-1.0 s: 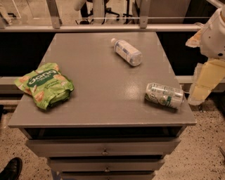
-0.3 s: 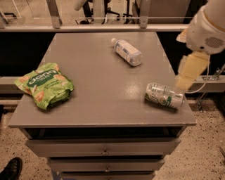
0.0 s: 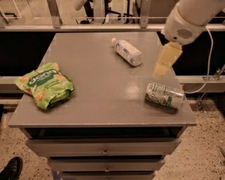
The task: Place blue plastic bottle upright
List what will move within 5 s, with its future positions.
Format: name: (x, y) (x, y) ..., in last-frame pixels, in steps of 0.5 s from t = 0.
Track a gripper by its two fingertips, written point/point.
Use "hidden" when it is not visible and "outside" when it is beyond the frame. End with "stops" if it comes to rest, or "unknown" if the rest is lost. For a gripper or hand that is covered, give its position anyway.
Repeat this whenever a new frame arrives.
clear plastic bottle with blue label: (127, 52) (127, 52) (127, 52) (127, 52) (127, 53) (126, 53) (125, 53) (126, 46) (128, 36) (131, 30) (133, 31)
robot gripper with yellow fingers: (157, 76)/(162, 33) (134, 60)/(146, 30) (121, 50)/(138, 29) (116, 52)/(139, 36) (114, 52)/(136, 40) (114, 52)/(131, 42) (113, 52)/(127, 44) (114, 44)/(126, 37) (115, 33)/(124, 26) (120, 29)/(128, 20) (126, 31)/(133, 22)

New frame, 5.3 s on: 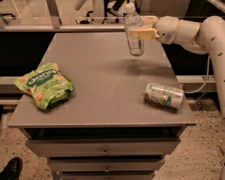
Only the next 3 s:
clear plastic bottle with blue label: (134, 31) (138, 40) (139, 43) stops
robot gripper with yellow fingers: (129, 33)/(136, 24) (134, 40)/(140, 31) (135, 44)/(141, 36) (136, 47)/(142, 38) (138, 51)/(143, 39) (143, 56)/(148, 40) (154, 62)/(159, 40)

